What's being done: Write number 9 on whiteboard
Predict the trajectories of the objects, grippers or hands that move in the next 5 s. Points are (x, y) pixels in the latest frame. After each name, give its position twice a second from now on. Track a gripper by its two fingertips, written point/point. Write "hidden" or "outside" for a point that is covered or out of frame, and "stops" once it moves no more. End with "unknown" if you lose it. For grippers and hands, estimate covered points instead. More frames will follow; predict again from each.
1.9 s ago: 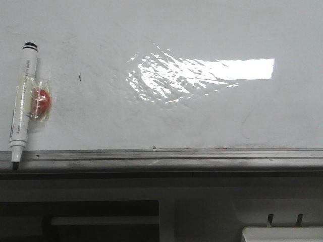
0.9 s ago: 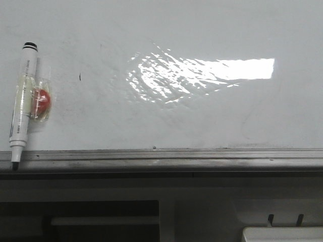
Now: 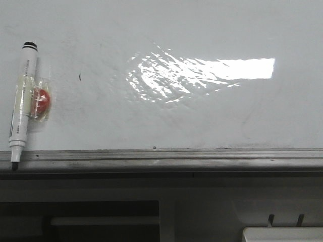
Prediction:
white marker with red magnet: (24, 103) (24, 103) (24, 103) (24, 103) (24, 103) (27, 103) (38, 83) (53, 50) (64, 29) (69, 30) (71, 41)
left gripper: outside outside outside outside (33, 117)/(5, 113) (44, 118)/(15, 112) (50, 105)/(29, 96) (60, 82)/(45, 66) (73, 68)/(57, 43) (77, 72)/(61, 45) (75, 83)/(61, 55)
right gripper: outside outside outside outside outside outside outside (200, 27)/(231, 35) (88, 9)/(142, 16) (63, 23)/(124, 31) (65, 40)/(121, 47)

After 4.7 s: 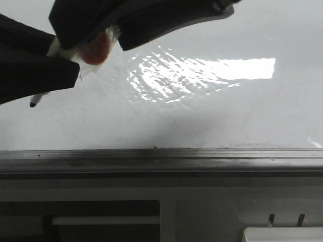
white marker with red magnet: (71, 33) (72, 47) (72, 61) (87, 56) (113, 37) (126, 20) (123, 5) (145, 8) (160, 63) (120, 65) (96, 62)
left gripper: (77, 75)/(62, 48) (74, 88)/(60, 60) (71, 100)/(59, 73) outside outside outside outside outside outside (32, 68)/(18, 38) (76, 109)/(62, 80)
right gripper: (58, 38)/(123, 44) (70, 41)/(120, 48) (81, 45)/(118, 52) (103, 35)/(131, 42) (132, 16)/(154, 23) (149, 5)/(168, 11) outside outside (178, 43)/(198, 51) (136, 29)/(162, 41) (110, 24)/(141, 39)

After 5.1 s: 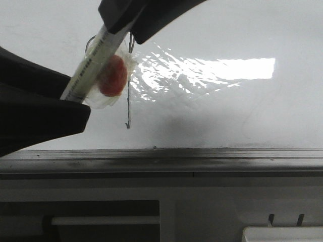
white marker with red magnet: (92, 62) (69, 59) (45, 57) (26, 77) (29, 82) (32, 82) stops
left gripper: (87, 119)/(73, 91) (70, 105)/(53, 86) (52, 91)/(32, 82) (38, 99)/(12, 78) (39, 105)/(9, 74) (44, 96)/(7, 67) outside outside outside outside outside
right gripper: (106, 24)/(138, 39) (92, 13)/(139, 34) (78, 2)/(141, 29) (71, 0)/(140, 30) (73, 10)/(144, 41) (76, 15)/(145, 43) outside outside outside outside outside

